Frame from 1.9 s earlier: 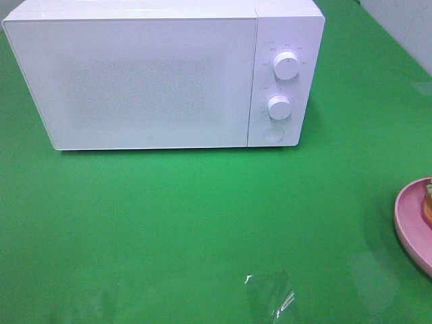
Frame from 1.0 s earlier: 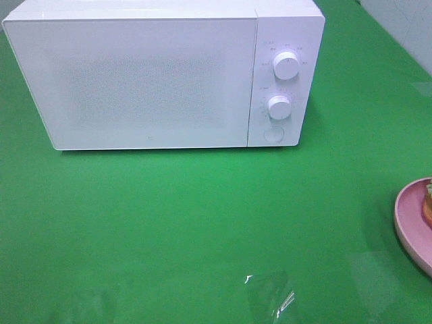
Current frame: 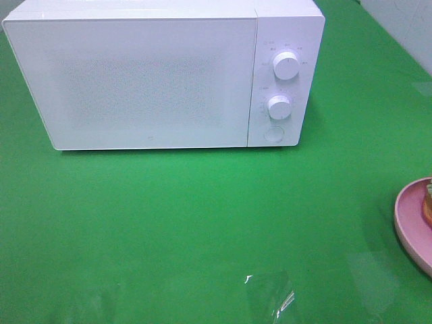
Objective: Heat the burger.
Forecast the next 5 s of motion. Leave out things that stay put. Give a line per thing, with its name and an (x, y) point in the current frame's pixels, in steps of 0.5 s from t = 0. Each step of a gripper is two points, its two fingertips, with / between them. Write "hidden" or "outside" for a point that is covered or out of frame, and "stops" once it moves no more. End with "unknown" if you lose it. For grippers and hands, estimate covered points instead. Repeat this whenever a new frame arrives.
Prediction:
black robot gripper: outside outside outside (370, 92)/(375, 90) (332, 106)/(338, 104) (302, 111)/(307, 110) (287, 109)/(292, 108) (296, 110)/(299, 112) (295, 132)/(297, 136) (288, 150)/(289, 155) (278, 143)/(279, 148)

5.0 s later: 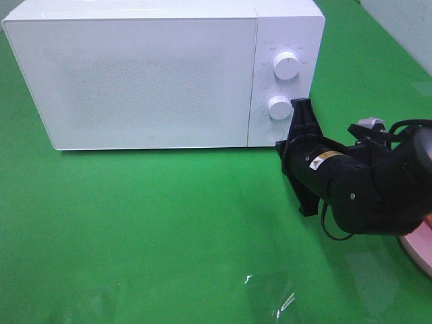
white microwave door: (135, 84) (135, 84) (135, 84) (135, 84) (135, 84) (131, 92) (124, 107) (117, 121) (91, 141) (72, 154) (70, 155)
black robot gripper: (278, 143)/(279, 148) (275, 134)/(276, 139) (271, 134)/(271, 138) (271, 132)/(272, 137) (271, 131)/(272, 136) (271, 131)/(271, 136) (270, 131)/(270, 136) (268, 132)/(269, 136) (268, 132)/(269, 136) (269, 130)/(270, 135) (269, 126)/(270, 131)

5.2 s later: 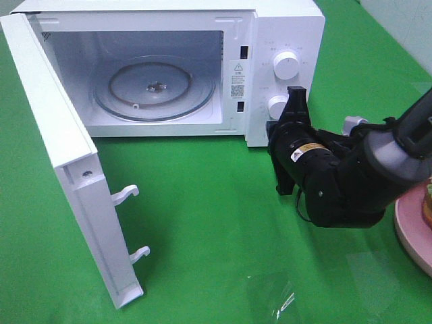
black robot gripper: (269, 124)/(269, 129) (291, 126)/(291, 132) (302, 95)/(303, 101) (295, 95)/(296, 101) (260, 86)/(265, 89) (300, 153)/(306, 152) (348, 190)/(354, 188) (378, 198)/(386, 193) (399, 207)/(412, 198) (398, 228)/(417, 218) (391, 241)/(417, 229)

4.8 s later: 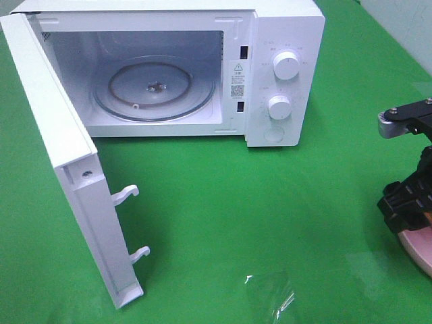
pink plate: (425, 226) (425, 226) (425, 226) (425, 226) (425, 226) (425, 226) (425, 226) (427, 225) hidden hidden (429, 177)
black robot gripper: (395, 233)/(419, 221) (388, 250)/(415, 237) (389, 253)/(416, 238) (387, 256)/(414, 240) (384, 264)/(413, 244) (379, 267)/(412, 246) (404, 259)/(419, 246) (411, 255)/(420, 244) (428, 240)/(431, 230) (429, 224)/(431, 218) (428, 211)/(431, 204)

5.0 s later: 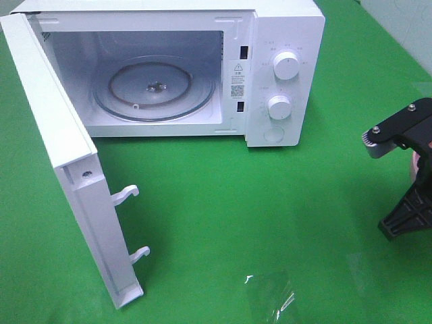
pink plate: (429, 177) (417, 187) (374, 187) (338, 183) (292, 175) (276, 166) (271, 167) (264, 161) (241, 148) (204, 138) (185, 129)
burger with lettuce: hidden (424, 150) (362, 150) (309, 154) (258, 150) (244, 142) (240, 144) (234, 141) (213, 128) (175, 119) (155, 112)
black robot gripper: (428, 211)/(431, 204) (416, 222)/(420, 213) (388, 221)/(391, 209) (364, 217)/(367, 205) (329, 207)/(332, 195) (323, 195)/(325, 183) (324, 195)/(327, 183) (318, 189)/(321, 177) (287, 173)/(290, 162) (247, 165)/(250, 154) (225, 155)/(229, 144)

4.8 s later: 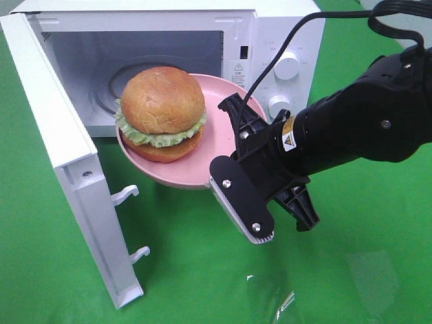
pink plate: (192, 131) (178, 127) (164, 123) (153, 118) (147, 109) (146, 96) (147, 90) (148, 91) stops
burger with lettuce: (161, 114) (149, 111) (136, 107) (127, 101) (124, 92) (126, 77) (129, 71) (129, 73) stops
black robot gripper: (232, 159)/(236, 148) (217, 151)/(221, 140) (202, 142)/(206, 132) (189, 133)/(193, 123) (178, 119)/(182, 109) (171, 105)/(175, 96) (164, 101)/(167, 92) (160, 103)/(163, 94) (158, 104)/(161, 96) (158, 105)/(162, 94) (159, 106)/(166, 89)

